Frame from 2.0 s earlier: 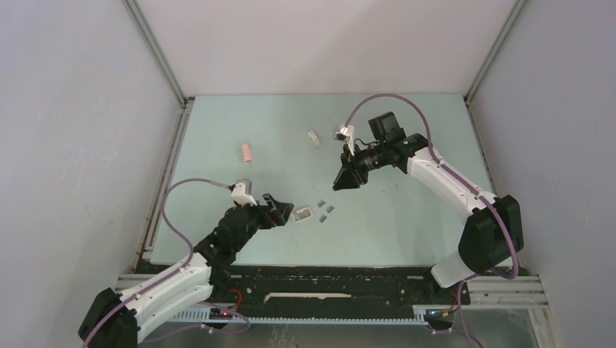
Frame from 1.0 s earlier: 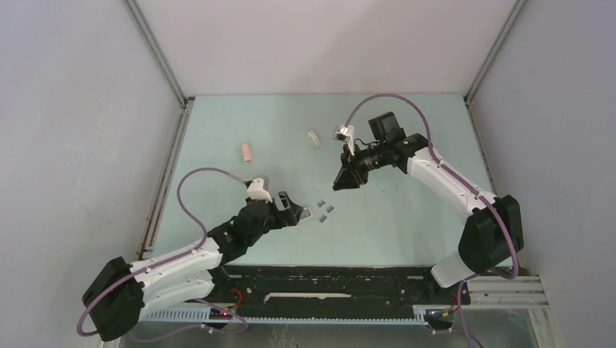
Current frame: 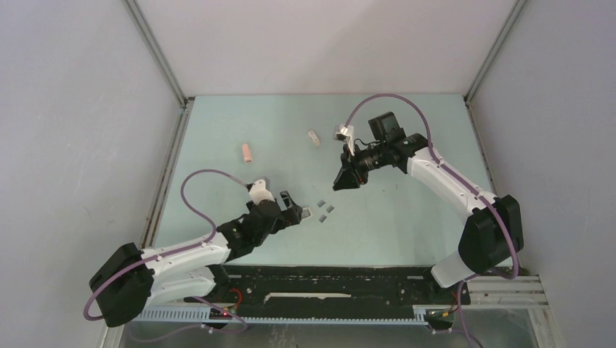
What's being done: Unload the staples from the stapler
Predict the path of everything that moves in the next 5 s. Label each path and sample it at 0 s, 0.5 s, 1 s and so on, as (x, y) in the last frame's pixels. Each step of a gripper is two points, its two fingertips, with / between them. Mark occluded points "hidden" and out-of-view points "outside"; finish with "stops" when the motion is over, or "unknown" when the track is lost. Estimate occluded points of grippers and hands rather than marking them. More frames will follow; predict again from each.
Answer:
robot's left gripper: (278, 214)/(300, 208) (278, 214)/(300, 208) (278, 214)/(301, 208) (283, 214)/(300, 208) (286, 214)/(298, 211) (287, 215)/(295, 213) (287, 215)/(292, 213) (282, 211)/(293, 208) (279, 203)/(301, 204) (296, 202)/(314, 209) (307, 208)/(324, 216)

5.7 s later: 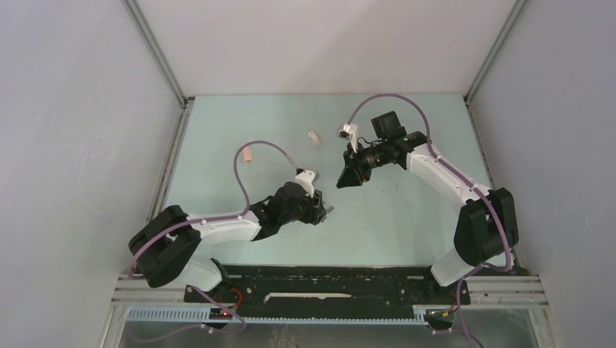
robot's left gripper: (315, 207)/(326, 211) (320, 210)/(324, 212) (320, 213)/(323, 215) (321, 216)/(324, 217) (322, 216)/(322, 216) (319, 209)/(319, 209) (311, 202)/(311, 202) (314, 195)/(314, 195) (296, 202)/(302, 203) (270, 204)/(292, 208) (260, 204)/(282, 206)
robot's right gripper: (338, 185)/(339, 181) (337, 185)/(339, 181) (337, 185)/(339, 181) (337, 185)/(339, 181) (337, 186)/(339, 181) (336, 191)/(337, 185) (331, 201)/(331, 195) (323, 204)/(321, 200) (327, 200)/(328, 190) (339, 231)/(326, 211) (334, 225)/(320, 210)

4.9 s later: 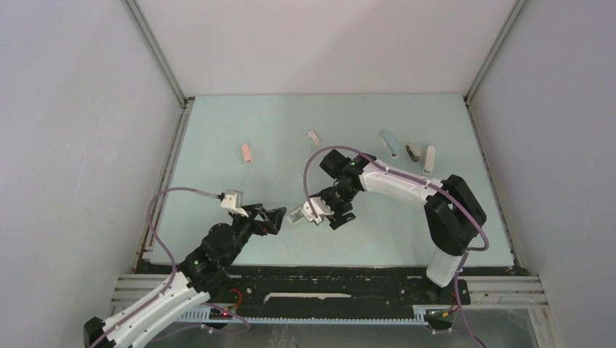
grey staple strip: hidden hidden hidden hidden hidden (322, 223) (324, 214) (326, 207) (327, 201) stops
robot's left gripper: (262, 204)/(284, 207) (253, 205)/(275, 206) (252, 204)/(275, 205) (252, 204)/(274, 205) (259, 207)/(280, 210) (268, 203)/(286, 210) (280, 193)/(292, 201) (300, 196)/(306, 200) (311, 191)/(315, 195) (321, 195)/(324, 198) (325, 196)/(327, 198)
robot's right gripper: (335, 227)/(322, 211) (326, 224)/(317, 215) (326, 221)/(319, 214) (325, 220)/(321, 216) (324, 218)/(324, 217) (327, 224)/(326, 223) (329, 212)/(329, 211) (331, 206)/(330, 205) stops

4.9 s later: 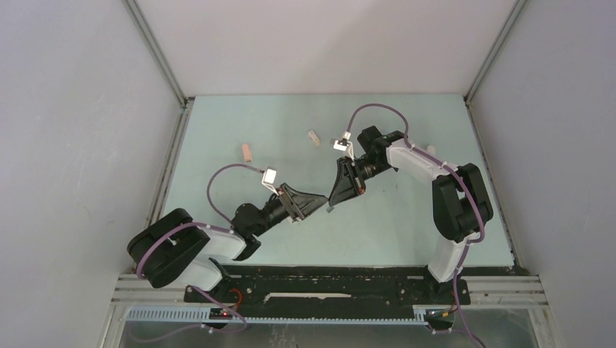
grey staple strip: (327, 201) (328, 201) (328, 201) (327, 202) (320, 205) (305, 208) hidden hidden hidden hidden hidden
robot's left gripper: (325, 196)/(327, 198) (326, 197)/(327, 198) (327, 198)/(327, 198) (327, 198)/(327, 198) (315, 202)/(316, 202) (296, 201)/(298, 201) (290, 204)/(292, 203) (295, 206)/(297, 205) stops
robot's right gripper: (329, 203)/(328, 202) (329, 202)/(328, 202) (329, 202)/(328, 202) (333, 207)/(326, 200) (338, 206)/(334, 195) (341, 199)/(341, 181) stops

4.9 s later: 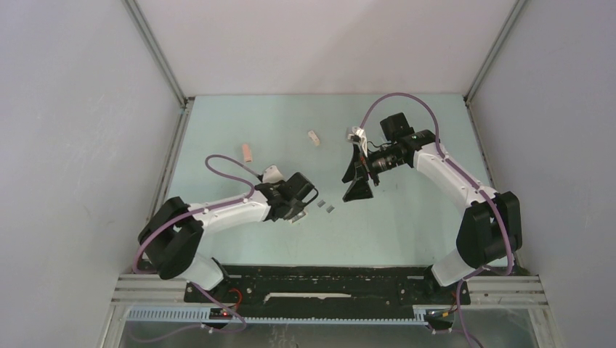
robot's left gripper: (295, 209)/(297, 207) (294, 211)/(296, 209) (294, 212)/(296, 210) (293, 213)/(295, 212) (292, 215)/(297, 211) (290, 206)/(295, 203) (259, 199)/(283, 194) (257, 191)/(280, 193) (256, 199)/(281, 203) stops
robot's right gripper: (344, 198)/(343, 181) (344, 198)/(343, 181) (344, 198)/(343, 181) (344, 198)/(343, 181) (344, 198)/(343, 181) (344, 202)/(342, 184) (345, 200)/(347, 174) (342, 209)/(339, 183) (336, 206)/(330, 185) (334, 208)/(330, 193) (332, 208)/(329, 195)

